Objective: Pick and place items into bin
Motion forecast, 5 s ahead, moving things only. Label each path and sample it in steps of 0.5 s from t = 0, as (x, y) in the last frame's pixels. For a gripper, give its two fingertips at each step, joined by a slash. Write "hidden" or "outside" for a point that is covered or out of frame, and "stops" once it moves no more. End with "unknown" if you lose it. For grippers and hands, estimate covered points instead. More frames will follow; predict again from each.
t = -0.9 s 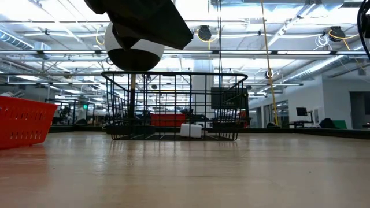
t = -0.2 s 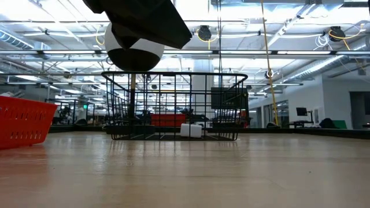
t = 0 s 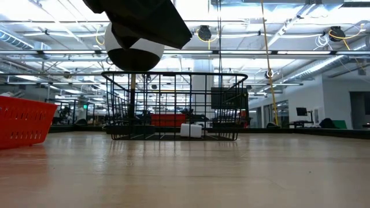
left gripper: (191, 36)/(183, 47) (193, 35)/(185, 46) (196, 33)/(188, 44) (198, 31)/(190, 42) (203, 28)/(194, 39) outside outside (92, 5)/(90, 9) (84, 14)/(82, 18) (76, 23)/(75, 27) (83, 38)/(83, 42)
right gripper: outside outside outside outside outside outside outside outside outside (352, 1)/(369, 0) (330, 23)/(354, 7)

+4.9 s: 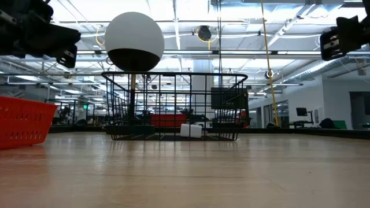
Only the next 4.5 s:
left gripper: (80, 34)/(80, 38) (95, 54)/(94, 58) stops
right gripper: (337, 19)/(363, 1) (301, 40)/(318, 30) (302, 31)/(320, 18) (302, 29)/(321, 14) stops

